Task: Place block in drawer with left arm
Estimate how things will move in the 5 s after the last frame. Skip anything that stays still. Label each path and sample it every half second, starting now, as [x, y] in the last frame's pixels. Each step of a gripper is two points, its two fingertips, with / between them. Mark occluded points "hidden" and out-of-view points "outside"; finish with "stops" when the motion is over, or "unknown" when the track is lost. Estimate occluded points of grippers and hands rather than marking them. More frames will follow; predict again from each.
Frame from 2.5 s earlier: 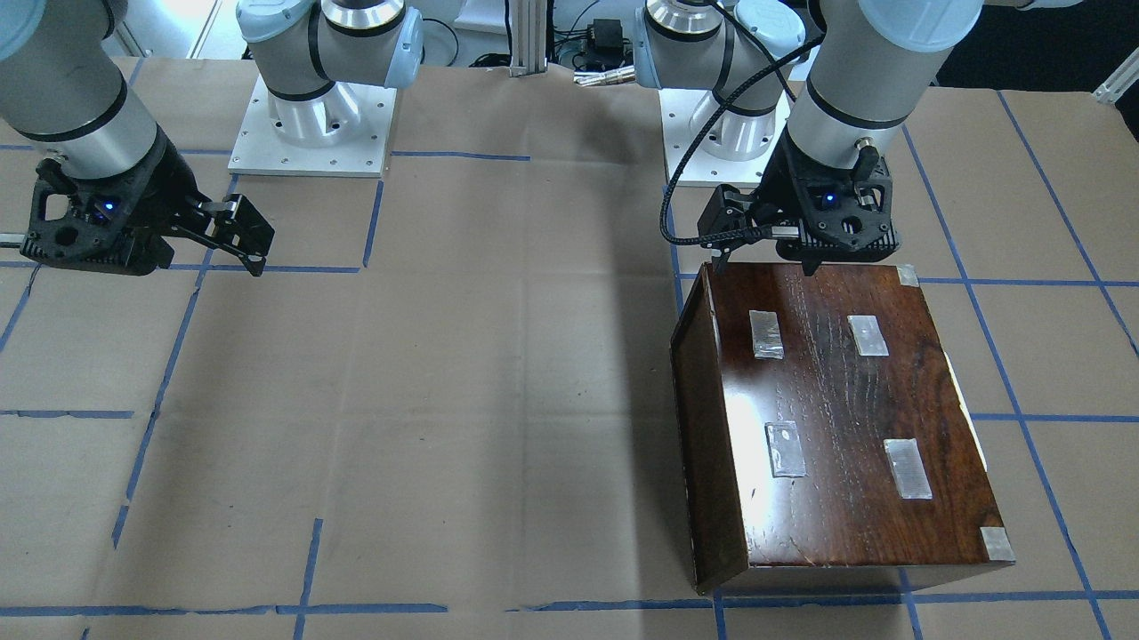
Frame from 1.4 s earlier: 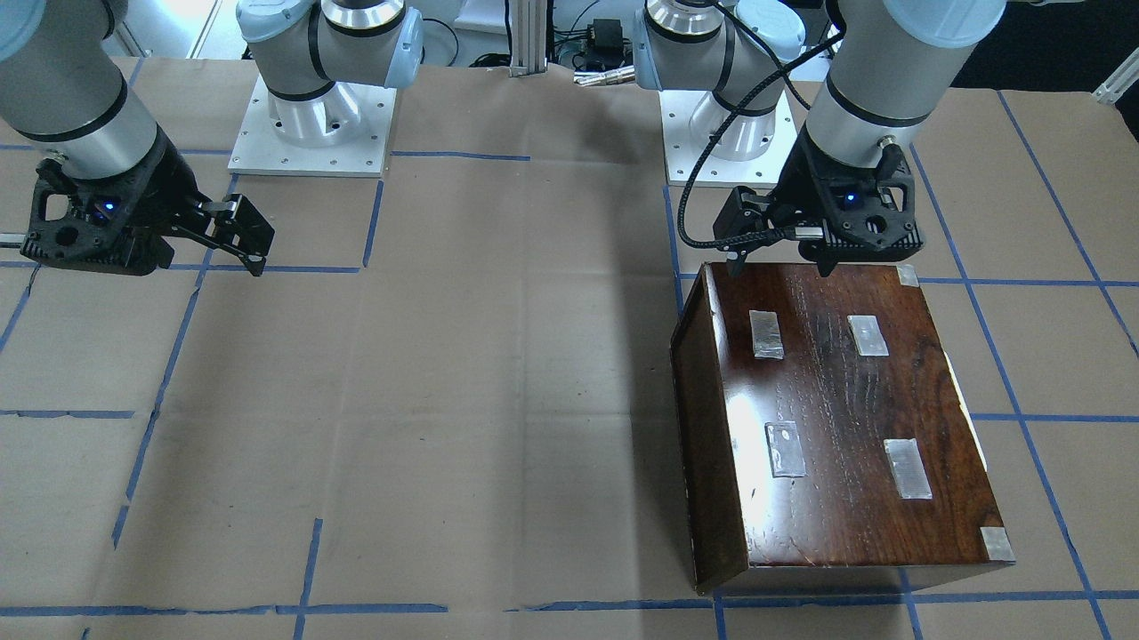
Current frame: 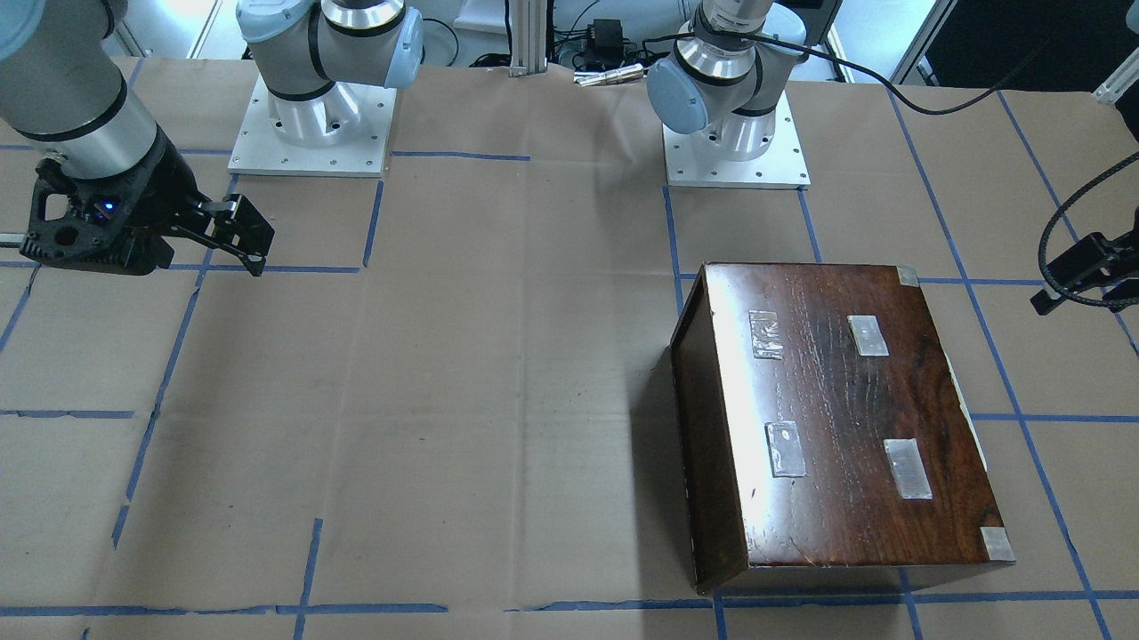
wooden drawer: [879, 421] [879, 421] [879, 421] [879, 421] [879, 421] [879, 421] [881, 421] [886, 421] [893, 421] [904, 421] [921, 421]
robot's left gripper: [1103, 307]/[1037, 309] [1073, 334]/[1013, 328] [1043, 360]/[990, 352] [1023, 380]/[973, 372] [1008, 388]/[960, 380] [995, 398]/[948, 390] [993, 407]/[946, 399] [1000, 410]/[951, 402] [1009, 412]/[959, 404] [1024, 414]/[971, 407] [1040, 408]/[988, 404]

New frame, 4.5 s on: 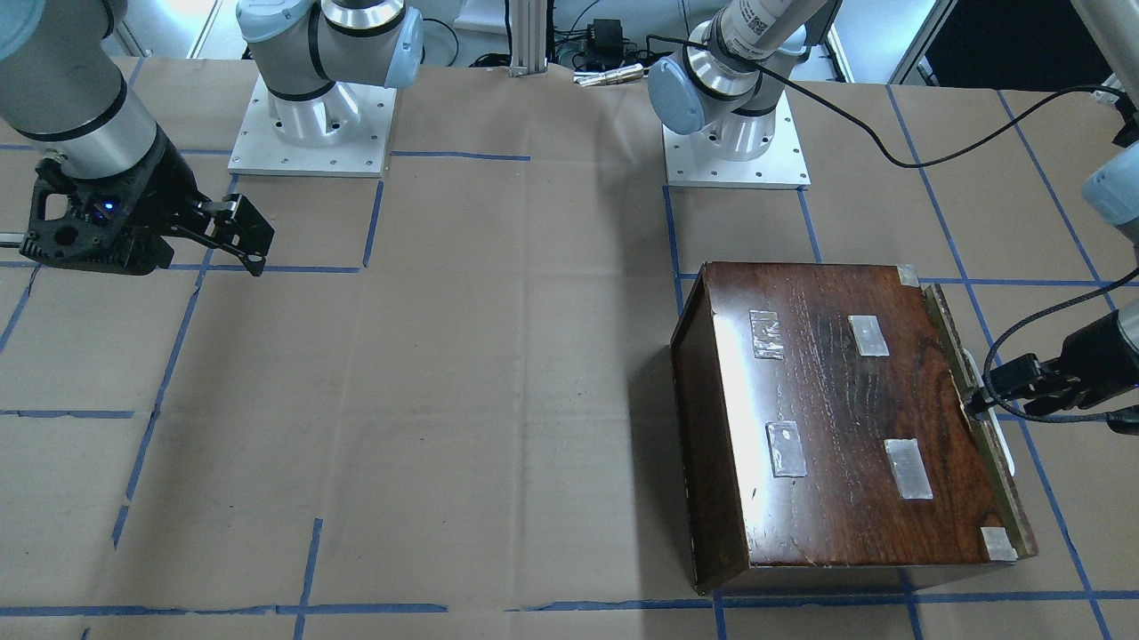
wooden drawer: [904, 421] [921, 421] [936, 421] [948, 421] [959, 421] [969, 421] [978, 421] stops
robot's left gripper: [1024, 414]/[971, 407] [1039, 409]/[987, 404] [1053, 406]/[1000, 403] [1063, 406]/[1010, 404] [1078, 402]/[1026, 402] [1091, 401]/[1036, 401] [1100, 399]/[1043, 399] [1113, 397]/[1054, 397] outside/[1083, 391] outside outside

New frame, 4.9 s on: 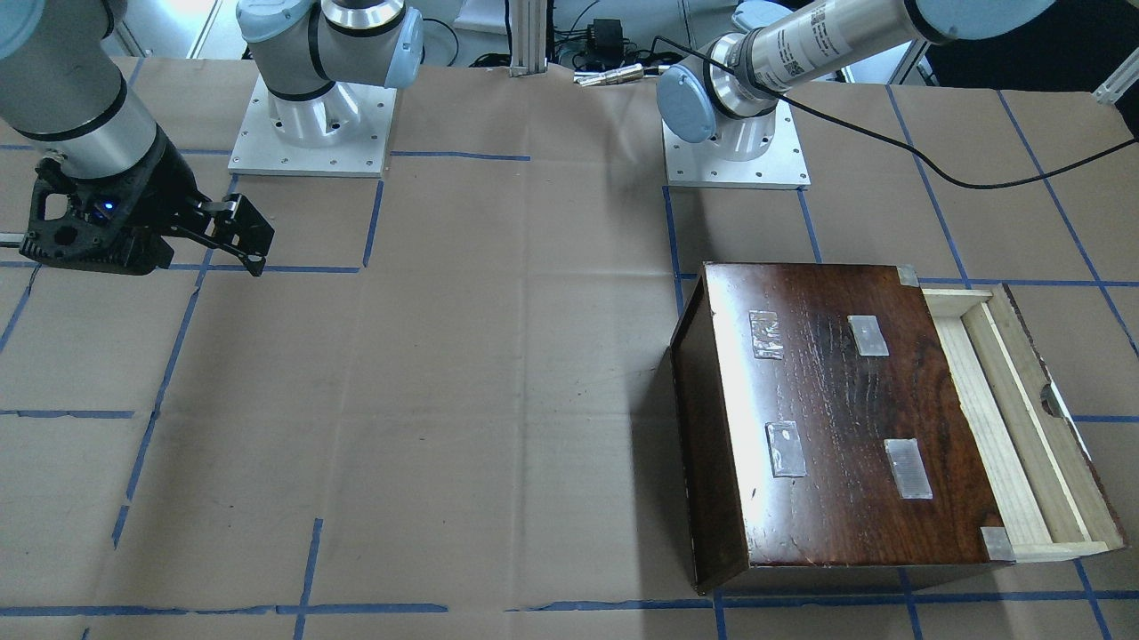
robot's left gripper: outside outside outside outside outside outside outside outside outside [1062, 384]/[1028, 392] [1014, 397]/[981, 405]

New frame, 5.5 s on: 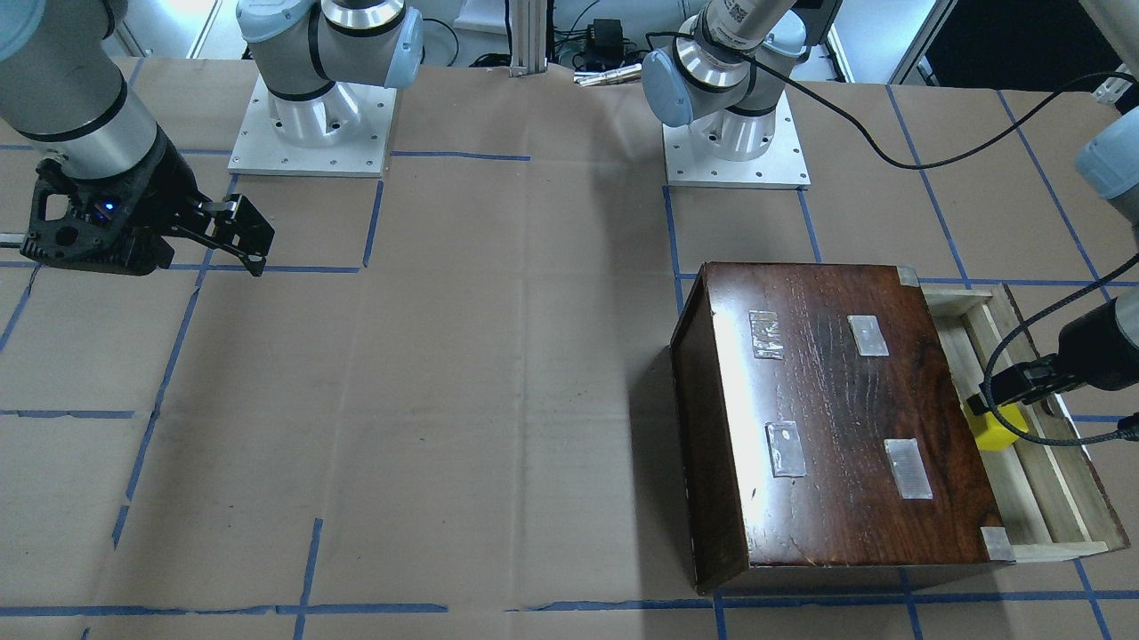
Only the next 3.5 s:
robot's left gripper: [1014, 399]/[976, 407] [1055, 388]/[996, 401] [1076, 350]/[1012, 368] [987, 330]/[916, 351] [845, 289]/[767, 299] [805, 261]/[728, 266] stops

